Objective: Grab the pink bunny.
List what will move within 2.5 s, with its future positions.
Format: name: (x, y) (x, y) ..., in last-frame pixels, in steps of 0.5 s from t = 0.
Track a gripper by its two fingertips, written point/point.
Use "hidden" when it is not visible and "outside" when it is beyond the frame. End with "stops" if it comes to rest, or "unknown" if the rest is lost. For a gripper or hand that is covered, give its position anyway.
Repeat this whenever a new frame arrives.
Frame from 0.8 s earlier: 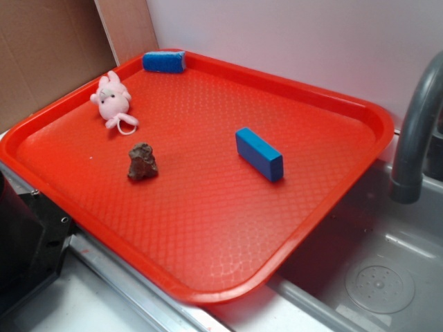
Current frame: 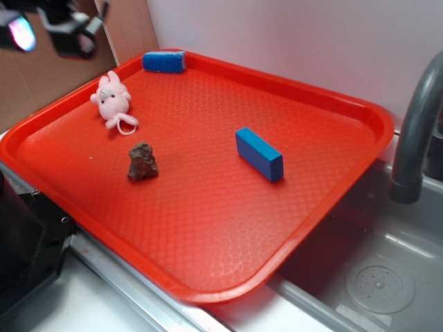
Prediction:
robot's right gripper: (31, 49)/(79, 55) (71, 91)/(118, 86) (84, 89)/(128, 86) (95, 95)/(138, 92) (105, 104)/(143, 101) (115, 108)/(144, 108)

